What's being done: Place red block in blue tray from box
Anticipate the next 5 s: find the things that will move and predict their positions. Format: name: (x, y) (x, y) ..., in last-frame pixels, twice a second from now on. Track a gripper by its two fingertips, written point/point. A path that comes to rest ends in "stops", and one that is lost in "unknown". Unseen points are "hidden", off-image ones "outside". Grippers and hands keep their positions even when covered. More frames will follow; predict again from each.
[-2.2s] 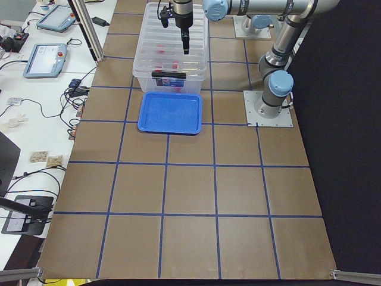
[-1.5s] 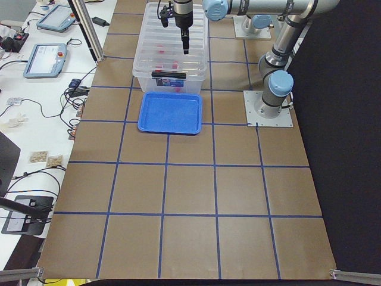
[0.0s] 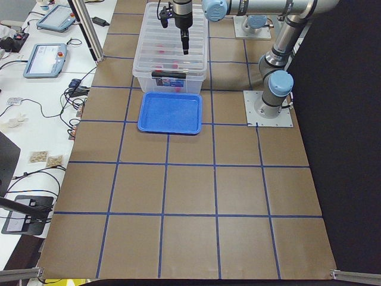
clear plastic box lid: (173, 35) (173, 32) (173, 30) (174, 28) (174, 24) (175, 20) (175, 16) stops
robot's left gripper: (186, 55)/(185, 43) (186, 55)/(185, 43) (186, 55)/(185, 43) (186, 55)/(185, 43) (186, 55)/(185, 43) (184, 56)/(183, 44) (180, 58)/(180, 46) (178, 61)/(178, 49) (177, 65)/(178, 54) (178, 70)/(179, 60) (180, 72)/(181, 62)
robot's right gripper: (180, 8)/(181, 1) (180, 9)/(181, 1) (180, 7)/outside (180, 4)/outside (181, 1)/outside outside outside outside outside outside outside

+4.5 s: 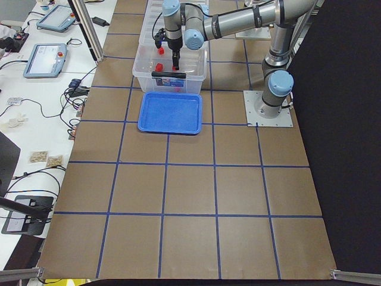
robot's left gripper: (178, 70)/(179, 59) (179, 72)/(181, 62) (181, 75)/(182, 65) (182, 78)/(183, 69) (181, 80)/(182, 71) (181, 82)/(182, 73) (181, 82)/(182, 75) (181, 81)/(182, 77) (181, 80)/(181, 76) (179, 76)/(179, 73) (177, 64)/(177, 61)

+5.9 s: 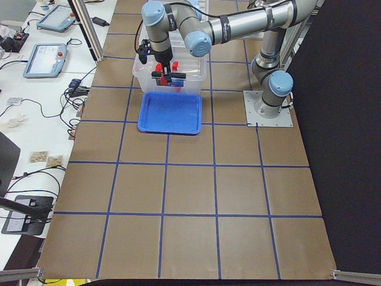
red block: (164, 80) (166, 92) (169, 105) (170, 115) (171, 117) stops
robot's left gripper: (170, 81)/(170, 77) (173, 104)/(173, 100) (174, 114)/(174, 110) (174, 118)/(175, 114) (175, 120)/(175, 114) (170, 120)/(171, 105) (163, 97)/(165, 82) (171, 65)/(173, 53) (179, 55)/(181, 43) (183, 55)/(185, 43) (184, 55)/(186, 43)

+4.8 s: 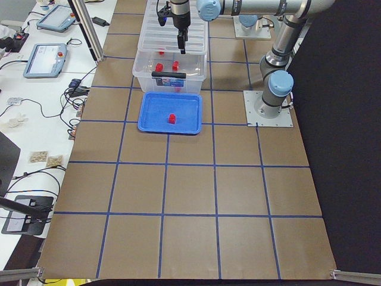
clear plastic box lid: (175, 18) (174, 24) (173, 28) (173, 32) stops
robot's right gripper: outside outside (181, 4)/outside (181, 7)/outside (181, 7)/(179, 0) (179, 5)/outside outside outside outside outside outside

